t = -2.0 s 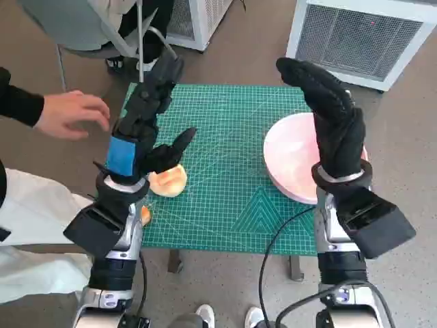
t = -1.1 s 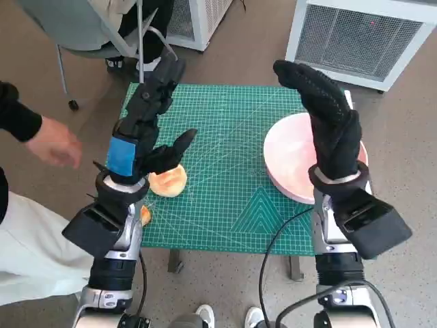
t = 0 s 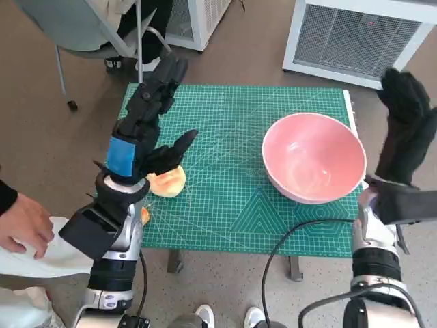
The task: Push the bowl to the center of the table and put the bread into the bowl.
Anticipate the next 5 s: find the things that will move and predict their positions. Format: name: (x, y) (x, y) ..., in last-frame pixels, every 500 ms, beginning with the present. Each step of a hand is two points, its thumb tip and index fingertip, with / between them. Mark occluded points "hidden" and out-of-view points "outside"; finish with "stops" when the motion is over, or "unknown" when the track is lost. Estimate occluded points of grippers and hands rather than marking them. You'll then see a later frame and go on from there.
pink bowl: (314, 159) (314, 159) (311, 159) (297, 158) (283, 158) (266, 157) (253, 156) stops
left robot hand: (197, 131)/(185, 60) (197, 131)/(185, 61) (196, 133)/(185, 64) (193, 135)/(181, 66) (189, 137)/(176, 67) (185, 136)/(172, 67) (179, 137)/(166, 69) (163, 147)/(151, 78) (136, 162)/(137, 102) (119, 186)/(132, 132) (112, 209)/(136, 161)
right robot hand: (436, 109)/(389, 70) (430, 125)/(389, 105) (408, 137)/(368, 126) (384, 136)/(347, 129) (367, 128)/(330, 125) (350, 118)/(313, 118) (338, 108)/(301, 109) (348, 97)/(308, 92) (370, 94)/(313, 58) (371, 107)/(305, 58) (366, 115)/(296, 64)
human hand: (23, 250)/(38, 257) (7, 219)/(22, 221) outside outside outside outside outside outside outside outside outside

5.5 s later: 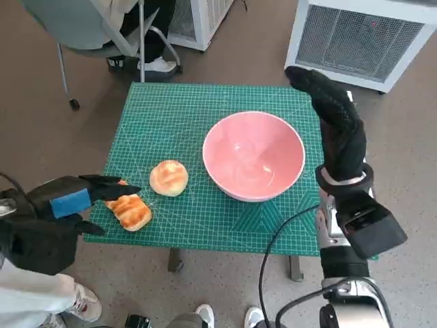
long striped bread roll: (128, 205) (128, 205) (128, 204) (129, 197) (136, 169) (143, 142) (177, 137) (217, 139) (243, 144) (246, 164) (249, 170)
left robot hand: (104, 232)/(140, 189) (112, 233)/(147, 194) (126, 227)/(156, 195) (131, 218)/(154, 191) (138, 192)/(161, 161) (145, 166)/(168, 131) (178, 162)/(203, 128) (217, 163)/(244, 132) (240, 168)/(273, 134) (228, 166)/(265, 121) (198, 162)/(235, 106)
right robot hand: (361, 122)/(287, 70) (361, 126)/(286, 74) (361, 126)/(286, 76) (360, 125)/(285, 77) (358, 124)/(284, 79) (357, 124)/(284, 80) (360, 125)/(286, 80) (364, 126)/(289, 80) (368, 127)/(293, 79) stops

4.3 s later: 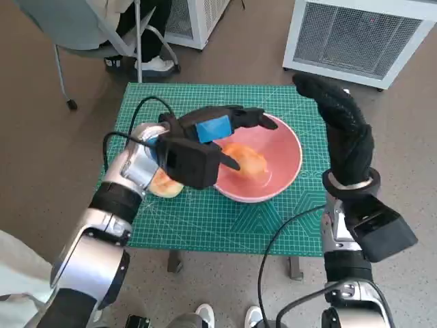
long striped bread roll: (244, 161) (248, 168) stops
round bread bun: (168, 178) (168, 178) (168, 178) (168, 178) (168, 178) (168, 178) (168, 177) (166, 174) (168, 158) (186, 124) (201, 136)
left robot hand: (239, 168)/(277, 127) (210, 163)/(248, 111) (175, 167)/(208, 111) (155, 177)/(183, 123) (156, 190)/(181, 140) (161, 199)/(185, 155) (163, 198)/(185, 158) (163, 190)/(184, 157) (163, 174)/(186, 144) (179, 142)/(208, 106) (196, 147)/(228, 107)
right robot hand: (369, 126)/(295, 79) (369, 128)/(294, 79) (367, 130)/(292, 80) (364, 130)/(290, 81) (363, 129)/(288, 81) stops

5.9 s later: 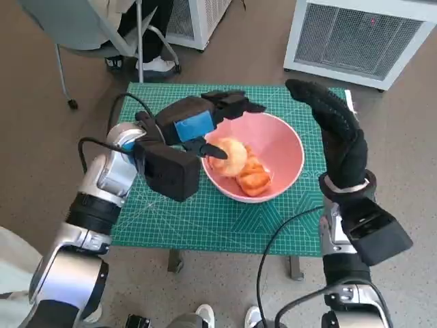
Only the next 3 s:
round bread bun: (227, 156) (228, 164) stops
left robot hand: (226, 156)/(265, 109) (232, 148)/(263, 88) (225, 138)/(241, 69) (215, 128)/(214, 51) (207, 120)/(192, 37) (206, 121)/(190, 40) (206, 122)/(189, 42)
right robot hand: (362, 131)/(287, 83) (366, 129)/(290, 81) (374, 122)/(295, 71) (382, 114)/(300, 60) (389, 108)/(304, 50) (390, 106)/(303, 49) (391, 104)/(302, 48)

